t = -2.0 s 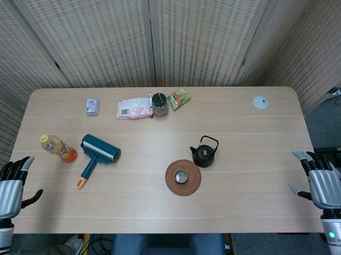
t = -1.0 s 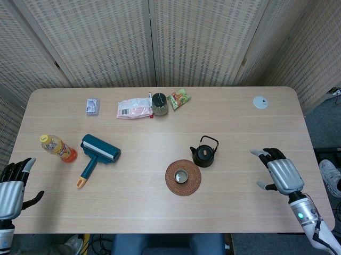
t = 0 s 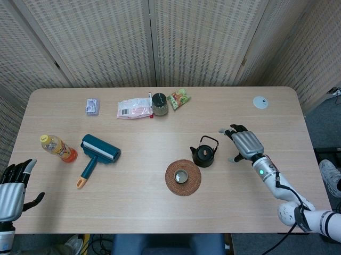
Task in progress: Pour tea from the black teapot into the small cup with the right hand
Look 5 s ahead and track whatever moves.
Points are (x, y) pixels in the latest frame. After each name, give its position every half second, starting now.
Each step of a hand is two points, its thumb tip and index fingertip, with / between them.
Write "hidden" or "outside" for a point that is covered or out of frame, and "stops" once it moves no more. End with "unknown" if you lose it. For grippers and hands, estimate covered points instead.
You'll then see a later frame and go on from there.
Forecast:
black teapot: (204, 154) (204, 154) (204, 154) (204, 155) (203, 157) (202, 158) (201, 160) (201, 160) (205, 159) (212, 155) (212, 155)
right robot hand: (229, 159)/(220, 131) (221, 158)/(210, 128) (215, 157)/(205, 128) (210, 158)/(203, 129) (207, 160)/(200, 131) (205, 168)/(194, 137) (203, 178)/(186, 148) (198, 183)/(177, 156) (204, 184)/(182, 159) (217, 182)/(196, 156) (223, 175)/(207, 151)

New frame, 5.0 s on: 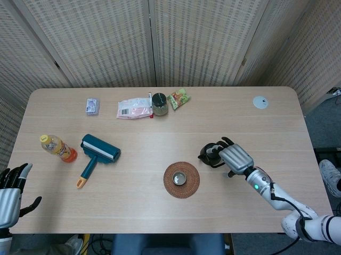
black teapot: (212, 155) (212, 155) (212, 155) (212, 155) (212, 155) (212, 155) (212, 155) (213, 157) (214, 159) (215, 161) (216, 161)
left robot hand: (40, 197)/(32, 164) (43, 198)/(35, 164) (41, 198)/(33, 166) (40, 200)/(31, 167) (40, 200)/(31, 168) (40, 201)/(31, 168) (40, 201)/(31, 169) stops
right robot hand: (223, 175)/(207, 151) (230, 176)/(215, 155) (228, 178)/(214, 157) (226, 178)/(213, 160) (227, 179)/(213, 161) (223, 181)/(214, 162) (218, 183)/(215, 164) (218, 184)/(217, 166) (221, 187)/(218, 168) (222, 188)/(220, 169) (220, 185)/(220, 166)

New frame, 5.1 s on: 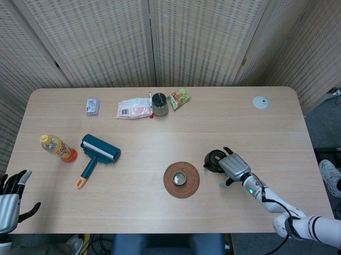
black teapot: (216, 161) (216, 161) (217, 162) (215, 157) (216, 158) (218, 156) (218, 155) (208, 159) (197, 161) (192, 161) (192, 160)
left robot hand: (40, 203)/(31, 171) (41, 203)/(32, 172) (41, 203)/(32, 172) (40, 203)/(31, 172) (40, 203)/(32, 172) (40, 203)/(32, 172) (40, 203)/(31, 172) (39, 203)/(30, 172) (37, 204)/(27, 173) (35, 206)/(25, 174) (34, 207)/(23, 176)
right robot hand: (220, 185)/(220, 165) (214, 180)/(218, 160) (210, 172)/(217, 156) (206, 166)/(215, 153) (207, 159)/(216, 152) (209, 156)/(216, 152) (208, 157)/(216, 153) (198, 161)/(206, 156) (186, 166)/(193, 160) (180, 170)/(187, 162) (177, 172)/(184, 164)

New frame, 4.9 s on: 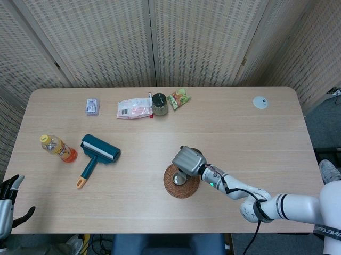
black teapot: (192, 160) (191, 160) (190, 159) (191, 159) (191, 158) (191, 159) (196, 160) (208, 158) (220, 155) (223, 155) (218, 158)
left robot hand: (34, 207)/(23, 176) (33, 208)/(22, 177) (33, 208)/(21, 177) (33, 209)/(21, 178) (32, 209)/(21, 178) (33, 209)/(21, 178) (35, 209)/(24, 178) (38, 208)/(28, 177) (41, 208)/(32, 176) stops
right robot hand: (177, 172)/(184, 164) (175, 173)/(182, 165) (175, 174)/(181, 166) (175, 174)/(182, 166) (175, 174)/(181, 166) (175, 173)/(182, 165) (182, 169)/(189, 162) (197, 159)/(205, 154) (210, 153)/(219, 149) (213, 154)/(221, 150) (215, 161)/(221, 152)

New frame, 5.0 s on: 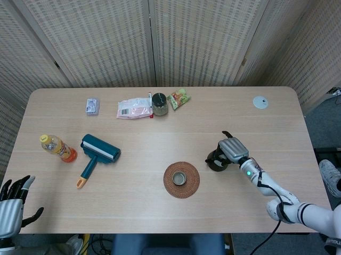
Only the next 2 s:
right robot hand: (215, 161)/(221, 152) (214, 165)/(221, 152) (215, 166)/(219, 153) (220, 165)/(219, 150) (229, 163)/(221, 135)

